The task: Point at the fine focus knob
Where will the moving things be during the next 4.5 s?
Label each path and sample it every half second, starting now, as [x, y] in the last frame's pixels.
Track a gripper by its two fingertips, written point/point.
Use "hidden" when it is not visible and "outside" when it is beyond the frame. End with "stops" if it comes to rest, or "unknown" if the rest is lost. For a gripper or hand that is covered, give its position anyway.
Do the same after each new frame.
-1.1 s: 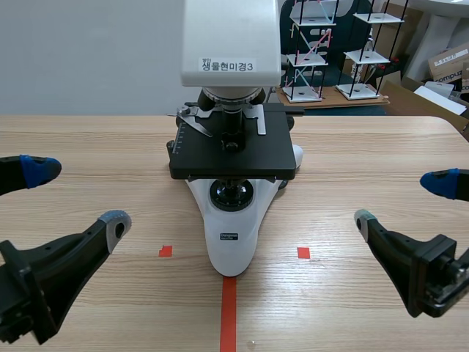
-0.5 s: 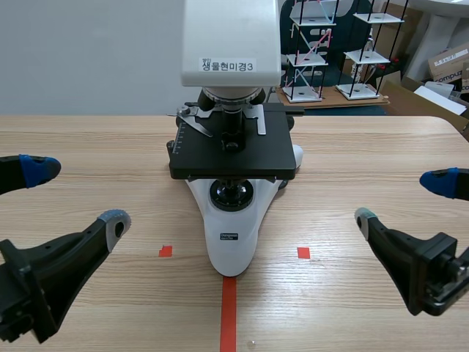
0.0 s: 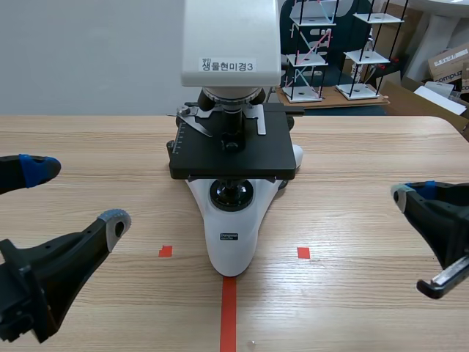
robot's right gripper: [408, 196]/[411, 194] [403, 172]/[403, 171] [365, 134]/[366, 134] [357, 125]/[358, 125] [349, 129]/[350, 129] [344, 133]/[344, 133] stops

